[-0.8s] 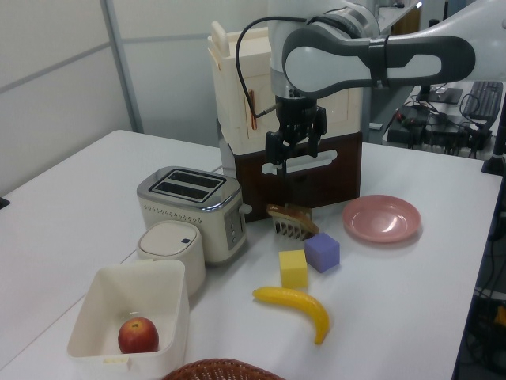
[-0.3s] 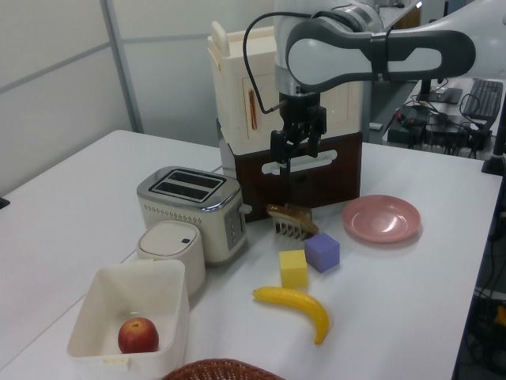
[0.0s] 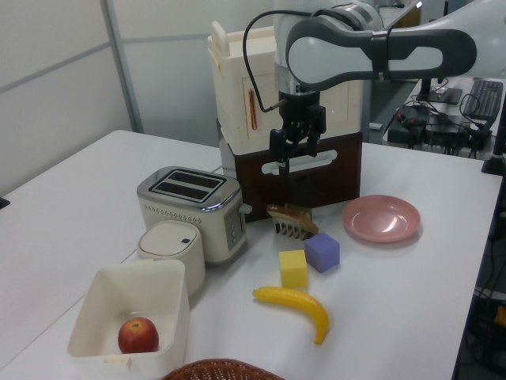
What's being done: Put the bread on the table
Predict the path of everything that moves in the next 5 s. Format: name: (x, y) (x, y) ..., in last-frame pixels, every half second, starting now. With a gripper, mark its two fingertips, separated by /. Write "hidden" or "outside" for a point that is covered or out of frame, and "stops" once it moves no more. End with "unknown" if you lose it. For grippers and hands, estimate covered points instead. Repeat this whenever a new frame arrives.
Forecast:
gripper: (312, 156)/(286, 175) (309, 154)/(281, 171) (306, 164)/(278, 181) (289, 216)/(266, 240) (271, 246)/(252, 276) (261, 297)/(249, 336) (255, 332)/(247, 378) (256, 362)/outside (245, 375)/outside outside outside

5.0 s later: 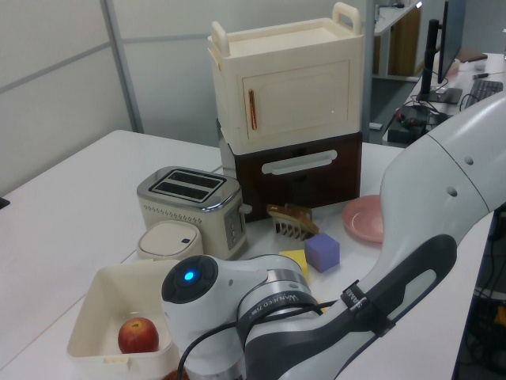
striped bread roll: hidden hidden hidden hidden hidden (234, 346) (244, 291) (248, 298) (227, 309) stops
gripper: outside outside outside outside outside (225, 348)/(224, 351) (239, 274)/(237, 276) (248, 267)/(245, 270) (257, 256)/(237, 281) (273, 205)/(244, 230) (308, 141)/(278, 160)

